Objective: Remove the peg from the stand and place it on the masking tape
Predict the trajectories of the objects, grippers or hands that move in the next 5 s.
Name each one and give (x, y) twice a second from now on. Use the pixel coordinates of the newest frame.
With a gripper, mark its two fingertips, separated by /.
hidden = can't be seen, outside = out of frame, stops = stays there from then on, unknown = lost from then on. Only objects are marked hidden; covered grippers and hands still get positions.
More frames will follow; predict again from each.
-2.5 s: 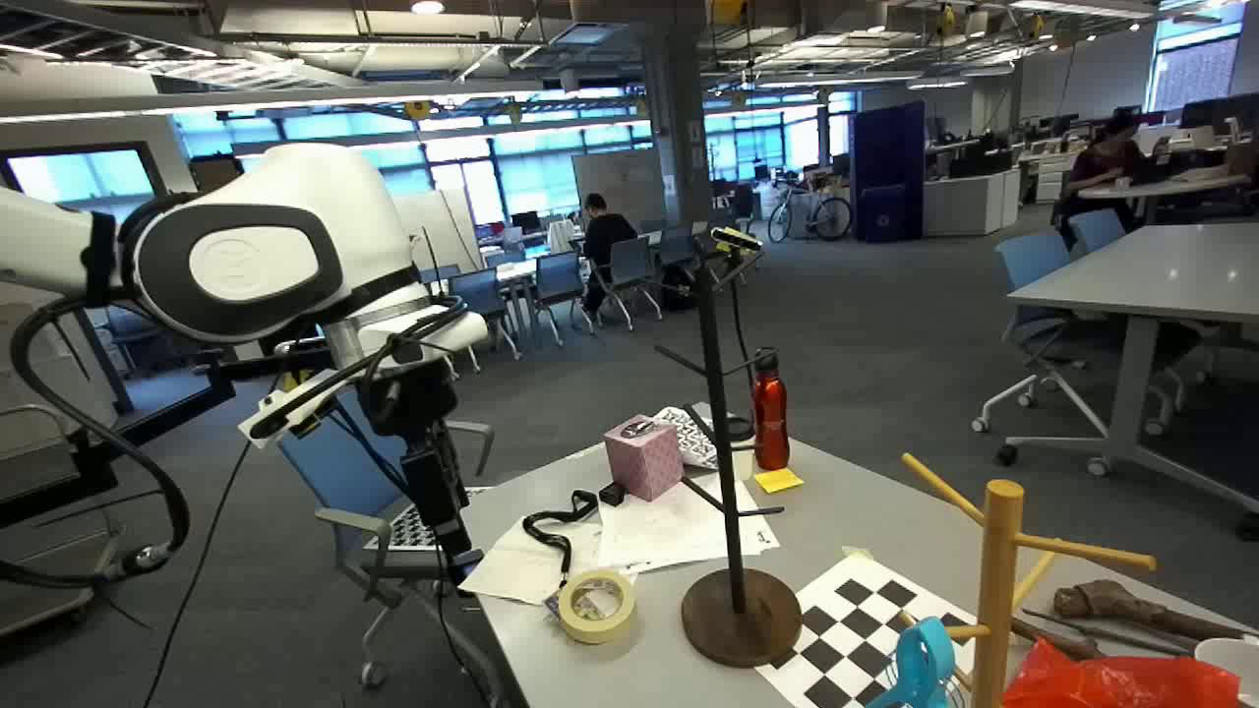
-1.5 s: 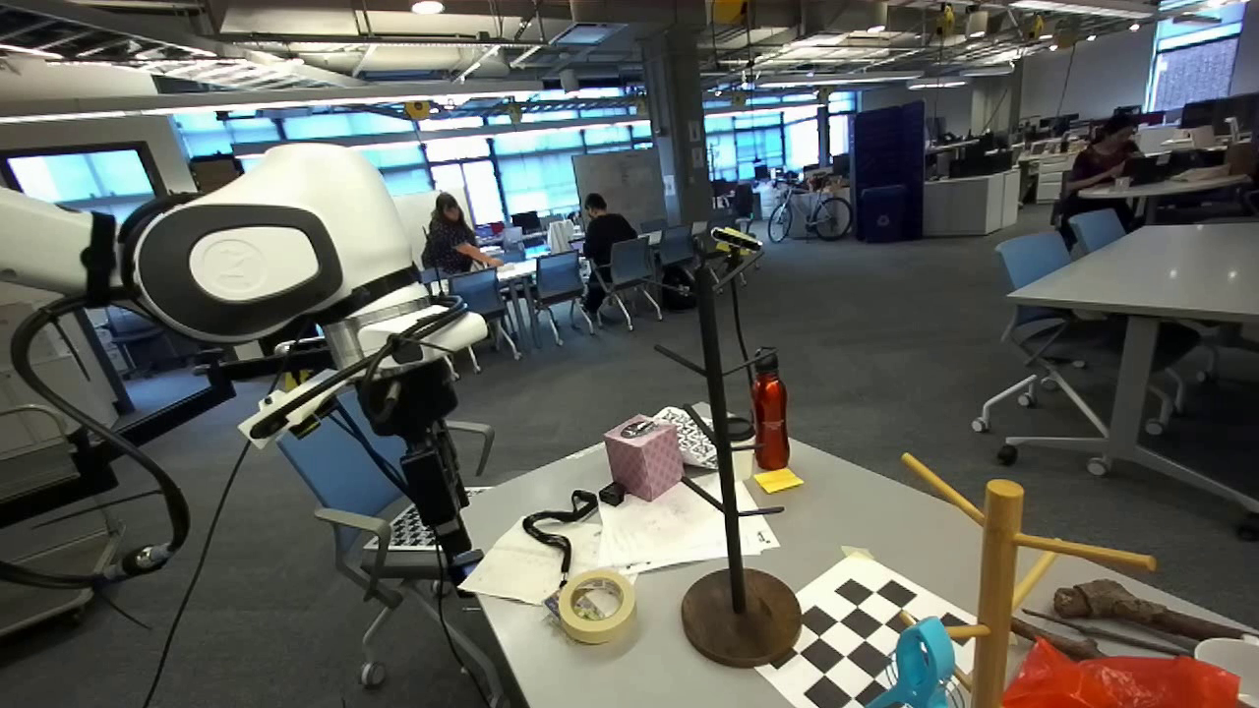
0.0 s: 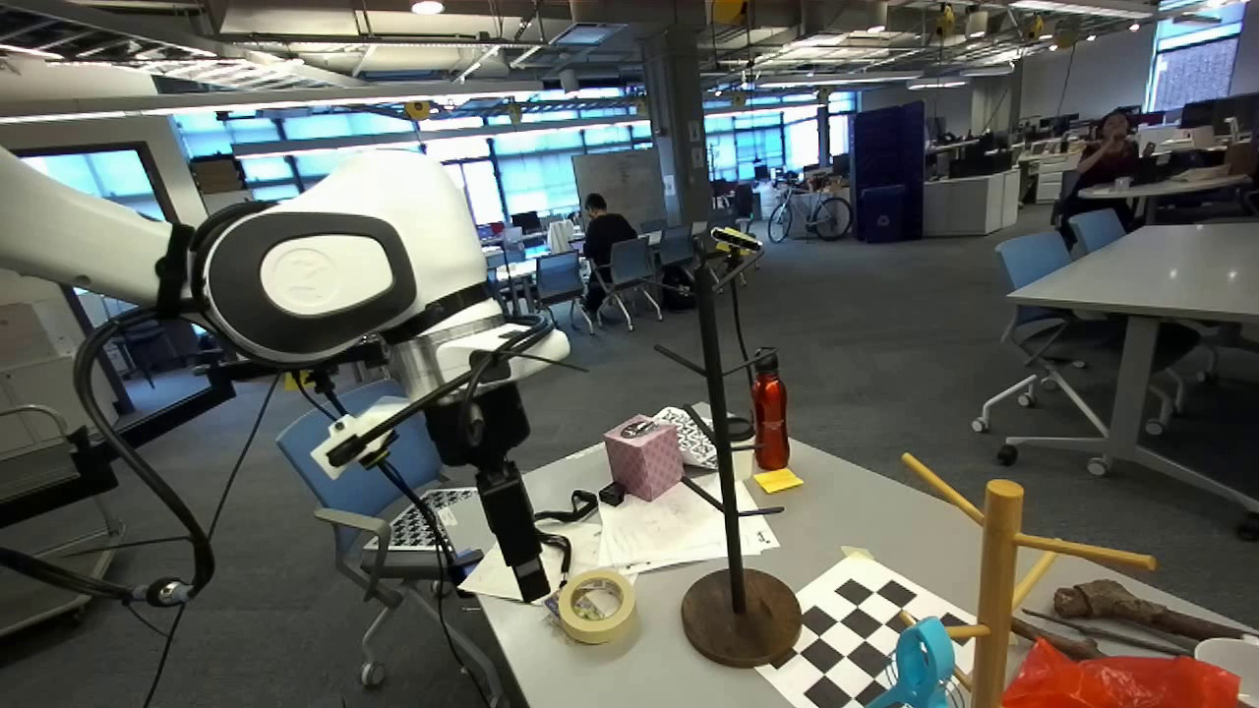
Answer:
gripper: (539, 592)/(524, 549) (625, 608)/(594, 562) (681, 613)/(643, 565) stops

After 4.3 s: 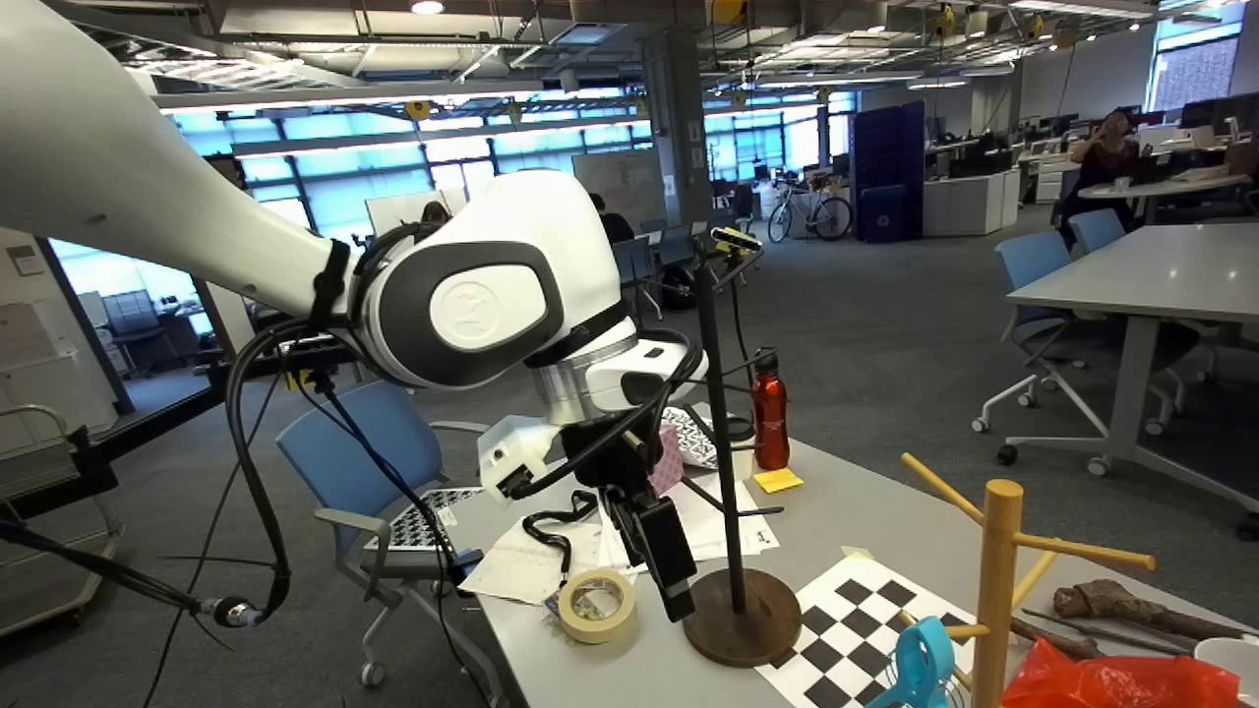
gripper: (682, 612)/(644, 564) (682, 612)/(644, 564) (682, 612)/(644, 564) (682, 612)/(644, 564) (682, 613)/(644, 564) (685, 613)/(646, 566) (685, 613)/(646, 566) (706, 646)/(665, 589) (789, 664)/(735, 600) (873, 678)/(804, 611) (913, 688)/(838, 618)

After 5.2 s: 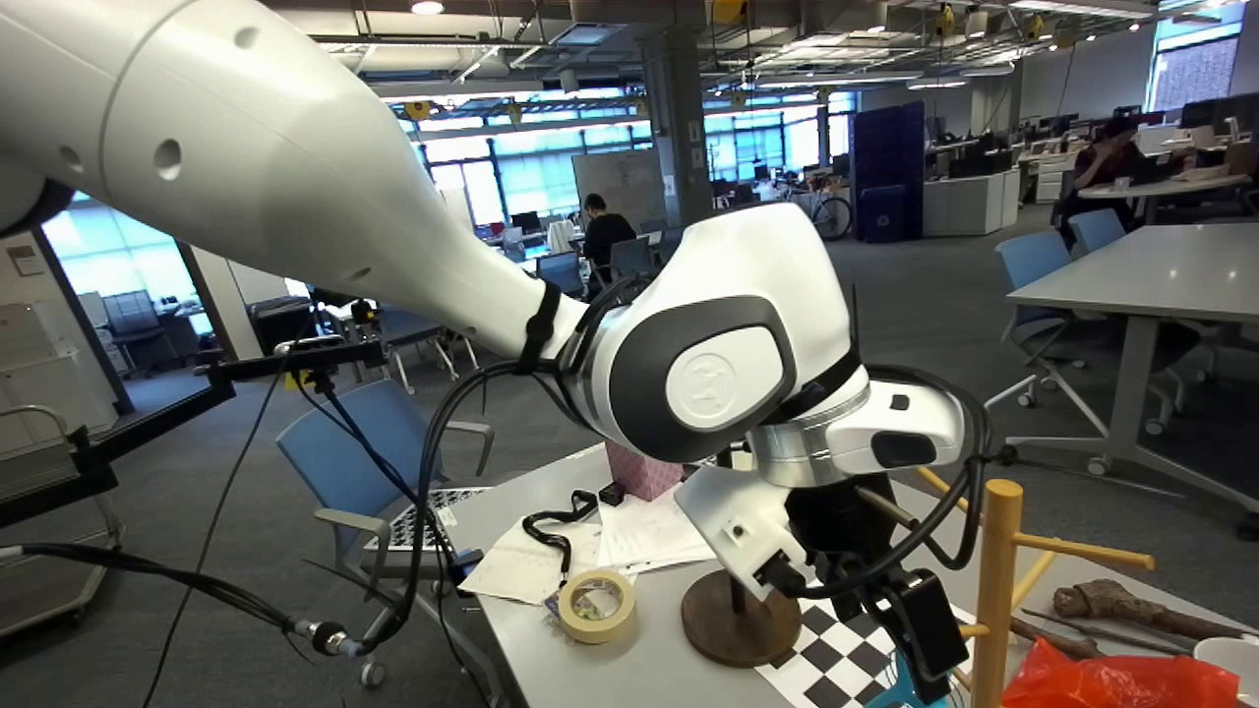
blue plastic peg: (921, 678) (921, 678) (921, 678) (918, 675) (909, 660) (912, 657) (904, 657) (880, 644) (832, 609) (791, 549) (804, 500)
gripper: (933, 695)/(854, 622) (962, 694)/(877, 618) (961, 680)/(879, 608) (963, 673)/(894, 614) (952, 661)/(915, 630) (960, 657)/(922, 626) (950, 659)/(910, 629) (930, 641)/(888, 613) (875, 600)/(834, 575) (826, 532)/(789, 512) (826, 483)/(790, 466)

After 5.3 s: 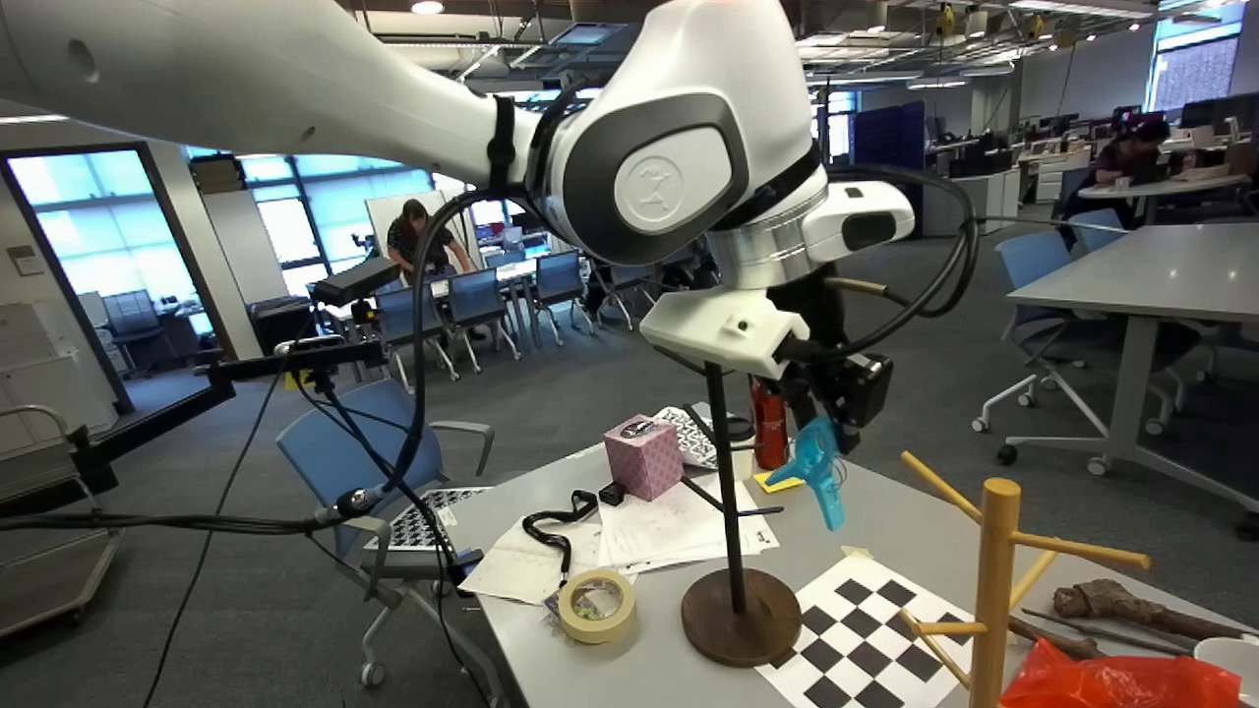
blue plastic peg: (812, 468) (837, 458) (862, 448) (875, 453) (868, 458) (836, 509) (803, 563) (770, 621) (735, 675) (698, 703) hidden
gripper: (851, 450)/(816, 437) (866, 424)/(832, 414) (888, 428)/(854, 417) (903, 431)/(869, 419) (894, 438)/(861, 426) (866, 488)/(834, 473) (829, 547)/(799, 528) (802, 602)/(773, 581) (771, 660)/(741, 637) outside/(697, 685) outside/(674, 706)

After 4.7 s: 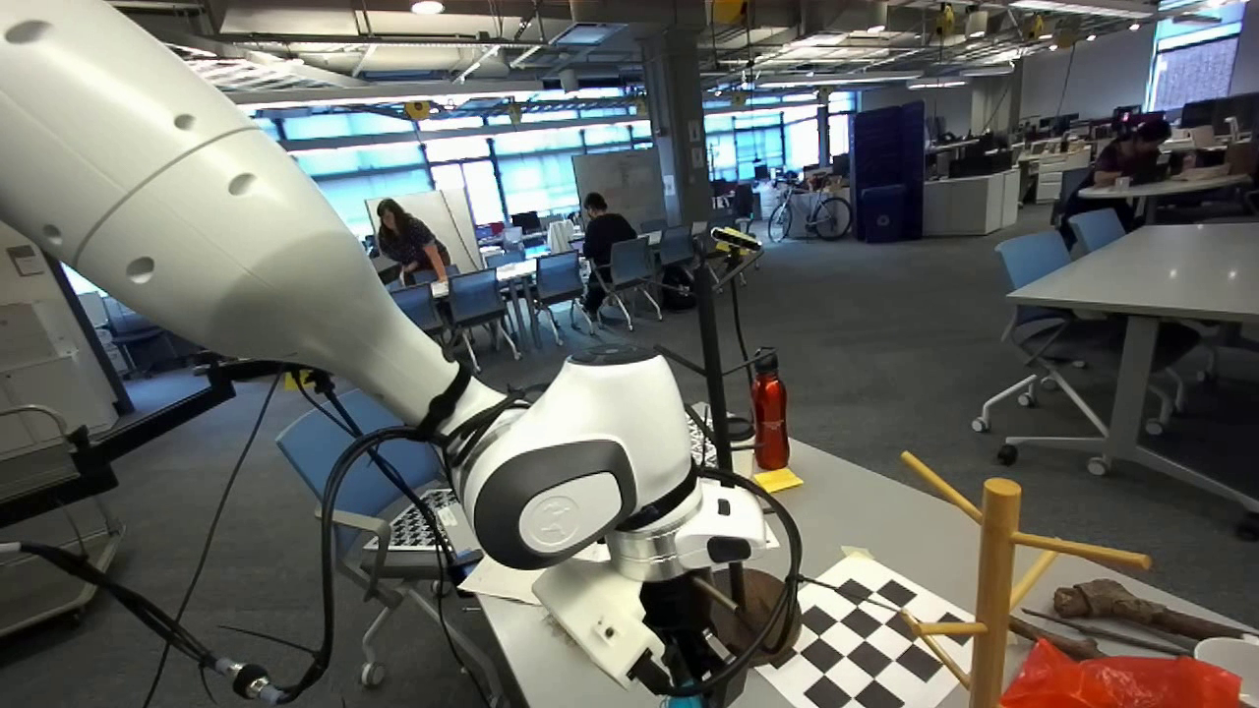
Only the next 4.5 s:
gripper: outside/(687, 692) outside outside outside outside/(694, 706) outside/(692, 695) outside/(694, 669) (769, 654)/(701, 600) (742, 600)/(676, 549) (711, 602)/(649, 549)

